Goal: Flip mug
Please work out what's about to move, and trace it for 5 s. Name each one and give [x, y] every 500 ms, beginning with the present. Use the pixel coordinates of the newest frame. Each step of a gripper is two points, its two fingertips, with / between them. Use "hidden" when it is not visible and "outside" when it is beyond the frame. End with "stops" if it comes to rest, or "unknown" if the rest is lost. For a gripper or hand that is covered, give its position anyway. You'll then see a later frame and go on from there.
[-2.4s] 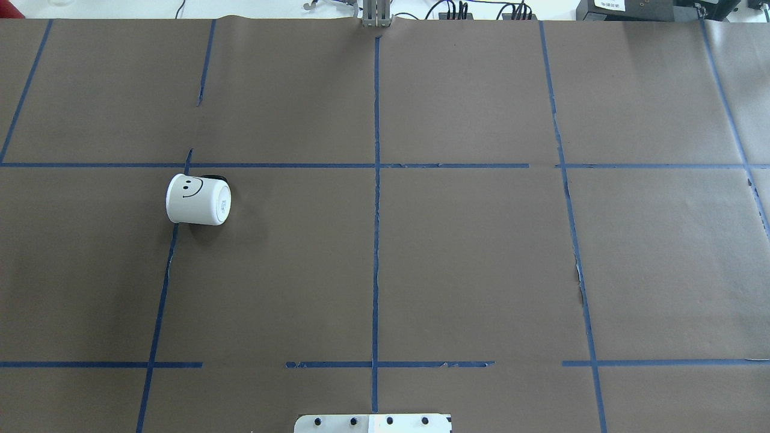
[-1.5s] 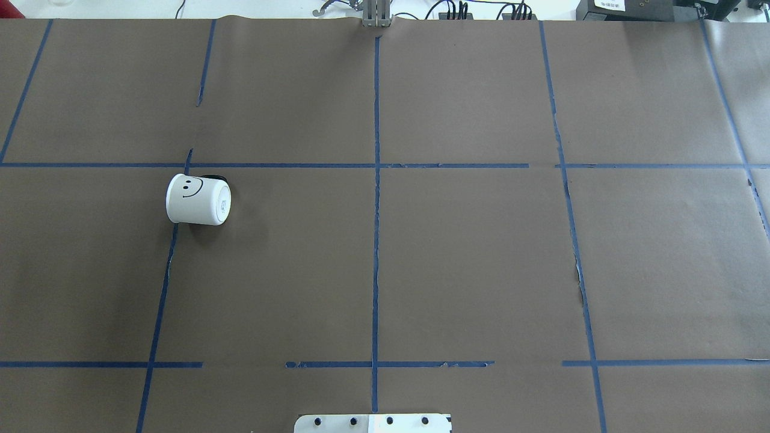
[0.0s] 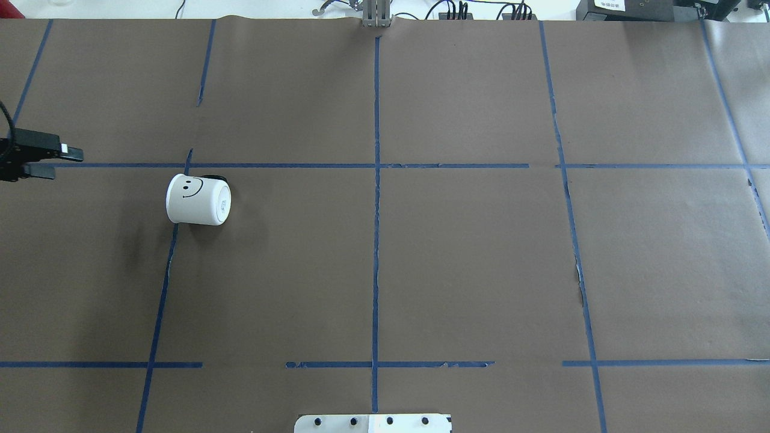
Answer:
white smiley mug: [199, 200] [199, 200] [199, 200] [199, 200] [199, 200] [199, 200] [199, 200] [201, 197] [205, 194] [217, 186] [273, 167]
robot's left gripper: [51, 173]/[78, 157] [102, 185]/[122, 164] [147, 186]/[155, 160] [158, 191]/[160, 164] [161, 185]/[163, 158] [171, 195]/[171, 170] [188, 193]/[187, 170] [196, 188]/[196, 175] [198, 181]/[198, 179] [210, 170]/[210, 168] [274, 146]/[275, 144]

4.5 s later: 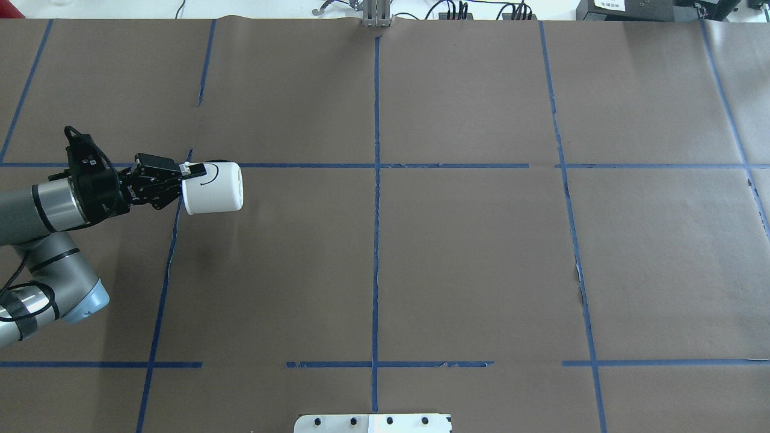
white smiley mug: [213, 188] [269, 169] [323, 174] [354, 196] hidden hidden hidden hidden hidden hidden hidden
robot's left gripper: [208, 171]/[208, 169] [269, 147]/[270, 145] [335, 159]/[337, 157] [370, 180]/[373, 179] [385, 195]/[387, 194] [385, 183]/[388, 182] [387, 186]/[390, 185] [392, 186]/[394, 185] [392, 186]/[395, 185] [389, 188]/[392, 187] [378, 189]/[399, 184]

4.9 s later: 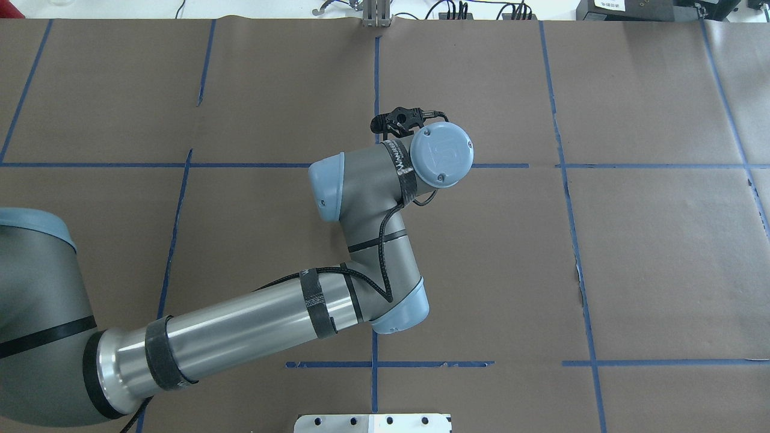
robot's left gripper: [381, 189]/[397, 185] [363, 173]/[409, 165] [293, 135]/[344, 129] [152, 109]/[207, 113] outside outside outside outside outside outside outside

